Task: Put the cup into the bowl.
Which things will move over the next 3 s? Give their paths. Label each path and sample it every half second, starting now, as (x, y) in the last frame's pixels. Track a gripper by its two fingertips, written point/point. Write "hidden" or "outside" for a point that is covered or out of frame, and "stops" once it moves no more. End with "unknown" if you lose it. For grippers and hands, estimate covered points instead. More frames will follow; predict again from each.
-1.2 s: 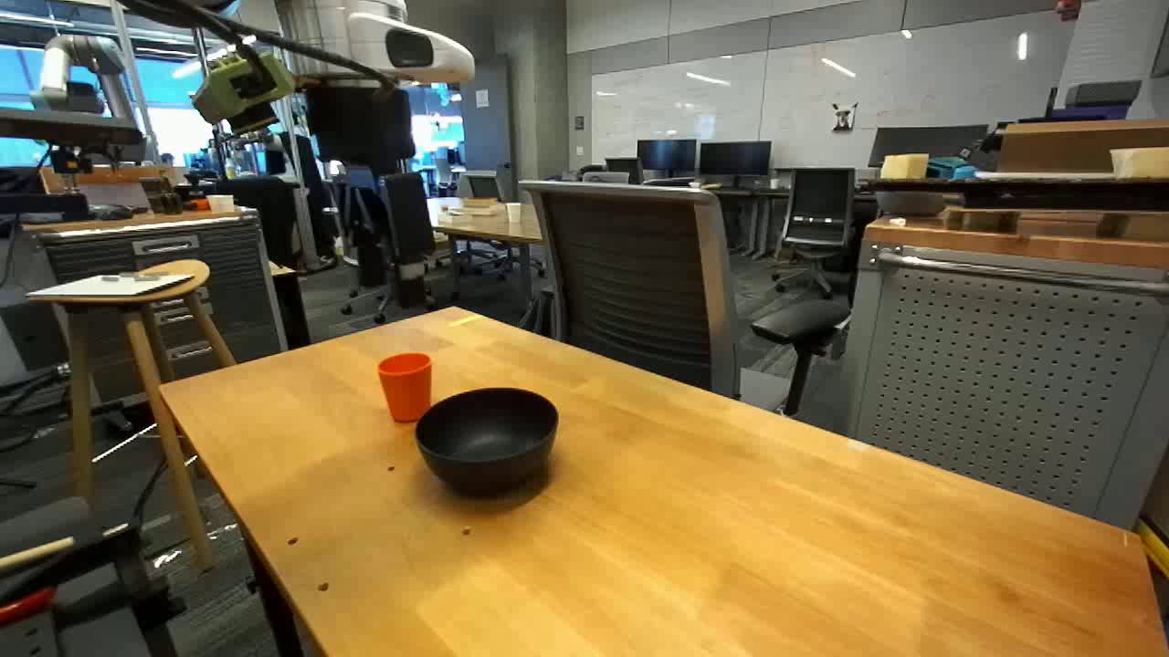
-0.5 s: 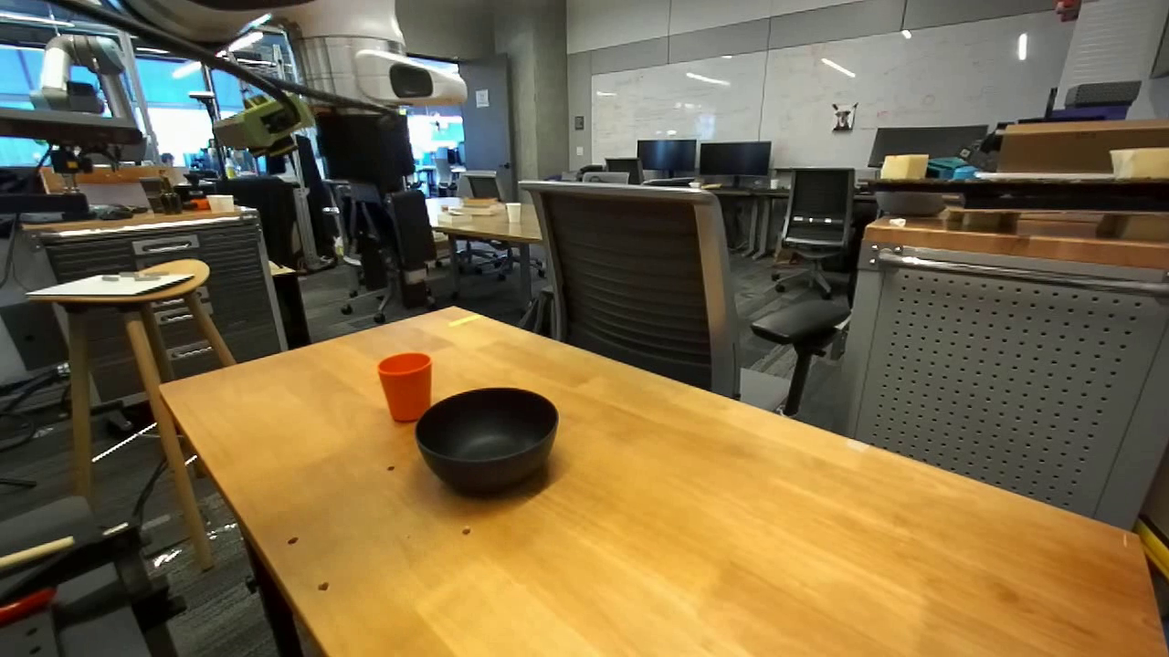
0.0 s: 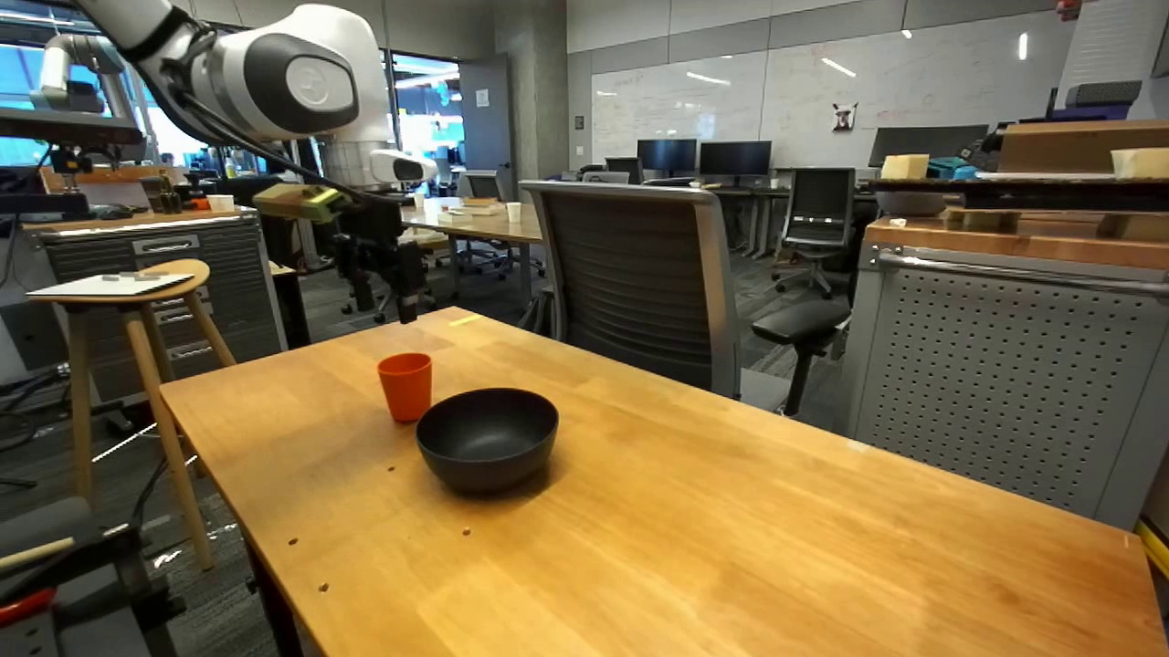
orange cup: (406, 387) (406, 387) (421, 378) (451, 371) (480, 388) (446, 428) (442, 433)
black bowl: (486, 440) (486, 440) (486, 440) (486, 440) (486, 440) (467, 443) (462, 443)
gripper: (409, 321)/(369, 311) (430, 386)/(392, 375) (428, 400)/(412, 395) (478, 336)/(476, 336) (495, 377)/(494, 376) (447, 428)/(444, 422) (524, 316)/(493, 311)

